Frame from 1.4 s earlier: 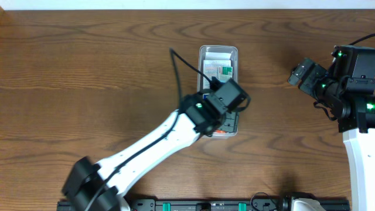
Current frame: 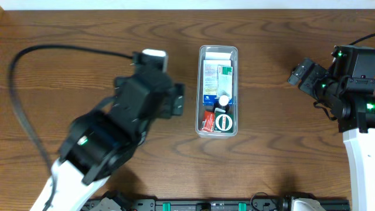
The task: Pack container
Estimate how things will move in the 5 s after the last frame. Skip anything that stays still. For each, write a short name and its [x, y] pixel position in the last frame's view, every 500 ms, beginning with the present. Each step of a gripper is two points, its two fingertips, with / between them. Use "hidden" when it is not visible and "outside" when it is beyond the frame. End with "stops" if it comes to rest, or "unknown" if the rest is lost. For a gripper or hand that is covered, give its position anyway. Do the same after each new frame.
robot's left gripper: [136, 81]/[174, 86] [95, 106]/[138, 113] [88, 99]/[131, 106] [80, 107]/[119, 104] [88, 129]/[121, 123] [96, 134]/[126, 129] [93, 134]/[124, 129] [100, 136]/[129, 131] stops
robot's right gripper: [293, 69]/[321, 87] [293, 69]/[321, 87] [293, 69]/[321, 87] [293, 69]/[321, 87] [293, 69]/[321, 87] [293, 69]/[321, 87] [293, 69]/[321, 87] [293, 69]/[321, 87] [293, 69]/[321, 87] [293, 69]/[321, 87] [304, 92]/[337, 104]

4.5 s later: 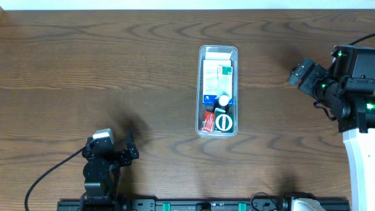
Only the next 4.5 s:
robot's right gripper: [293, 69]/[321, 87] [304, 92]/[337, 104] [295, 122]/[327, 131] [286, 121]/[314, 129] stops

